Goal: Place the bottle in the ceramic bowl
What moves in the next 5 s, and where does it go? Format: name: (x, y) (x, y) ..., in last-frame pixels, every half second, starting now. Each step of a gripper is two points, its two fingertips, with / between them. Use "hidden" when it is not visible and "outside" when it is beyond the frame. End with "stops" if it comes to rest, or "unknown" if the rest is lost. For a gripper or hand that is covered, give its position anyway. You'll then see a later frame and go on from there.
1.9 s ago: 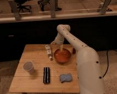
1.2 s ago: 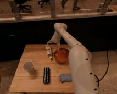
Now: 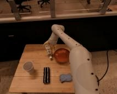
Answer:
robot's right gripper: (54, 52)/(43, 48) (53, 53)/(42, 49) (52, 53)/(42, 50) (52, 52)/(41, 50) (52, 53)/(42, 51) (52, 54)/(42, 53) (52, 54)/(42, 54) (52, 55)/(42, 54) (51, 55)/(44, 55) (47, 55)/(46, 55) (46, 55)/(45, 55)

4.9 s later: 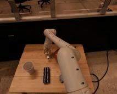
small white bottle: (47, 51) (46, 50) (45, 50) (45, 49) (44, 48) (45, 48) (49, 48) (52, 49) (55, 50) (57, 50) (59, 50)
robot's right gripper: (46, 55)/(46, 55) (45, 55)/(44, 54) (44, 54)/(43, 53) (43, 53)/(42, 53) (42, 52)/(42, 52) (44, 51)/(43, 50) (46, 51)/(46, 51) (50, 52)/(49, 52) (53, 52)/(52, 52) (54, 52)/(54, 52) (57, 53)/(56, 52)

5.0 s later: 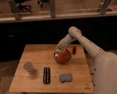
robot's right gripper: (57, 53)/(56, 52) (57, 53)/(57, 52) (58, 53)/(56, 52) (58, 54)/(56, 52) (59, 54)/(56, 52) (59, 54)/(56, 51) (60, 55)/(55, 51) (60, 55)/(55, 51) stops

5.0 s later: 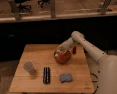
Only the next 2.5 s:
small white bottle: (60, 52) (60, 52) (60, 52) (61, 53) (62, 54) (63, 56)

